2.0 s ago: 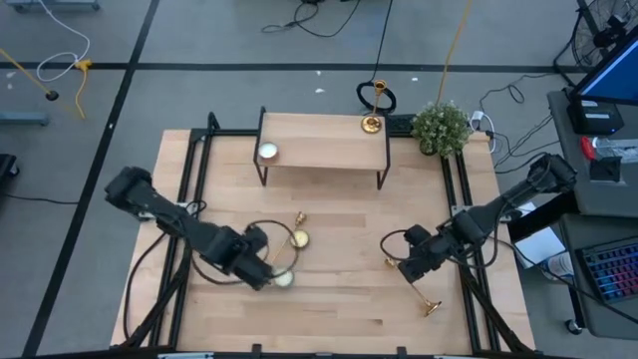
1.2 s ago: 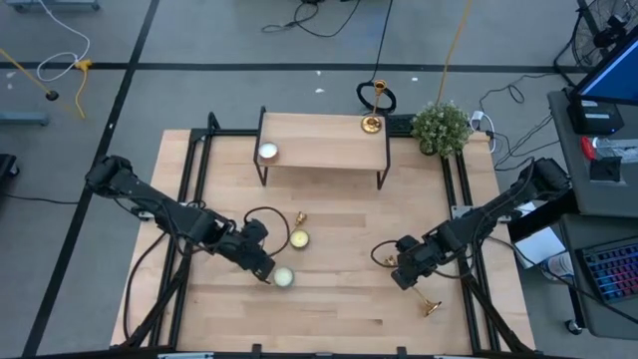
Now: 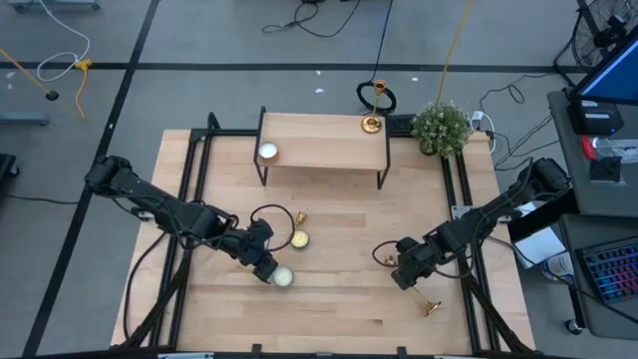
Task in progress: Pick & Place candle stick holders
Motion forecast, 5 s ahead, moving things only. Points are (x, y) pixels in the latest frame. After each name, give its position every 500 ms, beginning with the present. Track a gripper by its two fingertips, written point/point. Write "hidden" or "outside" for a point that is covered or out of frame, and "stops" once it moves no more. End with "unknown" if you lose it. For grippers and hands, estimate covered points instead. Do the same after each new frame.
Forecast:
tall gold candlestick holder: (412, 286) (412, 286) (412, 286) (408, 289) (403, 293) (399, 297) (391, 295) (374, 255) (368, 183) (375, 139) (376, 126)
robot's left gripper: (271, 262)/(277, 269) (270, 263)/(276, 270) (270, 263)/(276, 270) (271, 262)/(277, 269) (271, 262)/(277, 270) (270, 263)/(277, 270) (271, 262)/(277, 270) (271, 262)/(277, 270) (276, 261)/(282, 268) (290, 246)/(297, 251) (300, 222)/(307, 226)
robot's right gripper: (403, 284)/(414, 278) (406, 283)/(413, 279) (405, 286)/(409, 284) (408, 295)/(417, 289) (398, 306)/(406, 302) (398, 305)/(401, 303) (399, 305)/(400, 304) (364, 274)/(364, 274) (368, 169)/(369, 169) (374, 134)/(375, 133) (370, 131)/(370, 130)

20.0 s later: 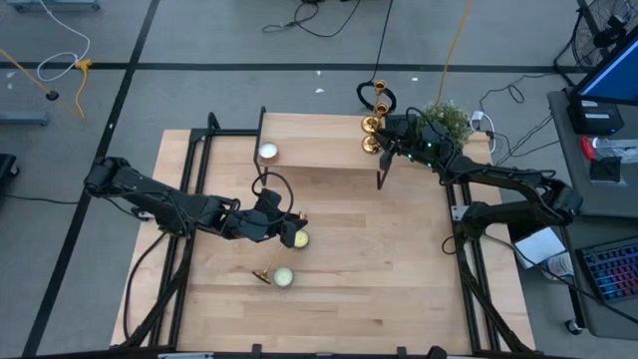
robot's left gripper: (302, 217)/(309, 222) (303, 215)/(309, 221) (303, 216)/(309, 221) (304, 217)/(311, 222) (308, 248)/(310, 255) (298, 271)/(297, 279) (285, 276)/(283, 287) (280, 269)/(283, 280) (287, 282)/(287, 295) (292, 229)/(311, 241) (292, 236)/(313, 244)
robot's right gripper: (372, 131)/(374, 128) (371, 131)/(375, 127) (370, 134)/(377, 125) (379, 156)/(387, 145) (405, 194)/(401, 186) (410, 231)/(395, 224) (373, 256)/(365, 247) (361, 243)/(362, 233) (369, 242)/(367, 230) (373, 245)/(371, 232) (376, 248)/(373, 236)

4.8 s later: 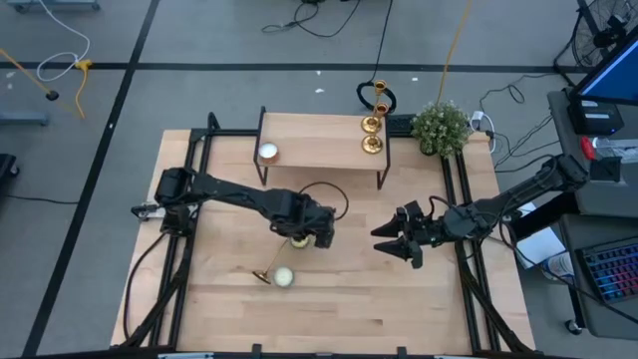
robot's left gripper: (296, 236)/(319, 244) (290, 235)/(311, 245) (290, 233)/(311, 244) (292, 234)/(313, 245) (293, 238)/(313, 249) (293, 231)/(313, 241) (289, 228)/(308, 238) stops

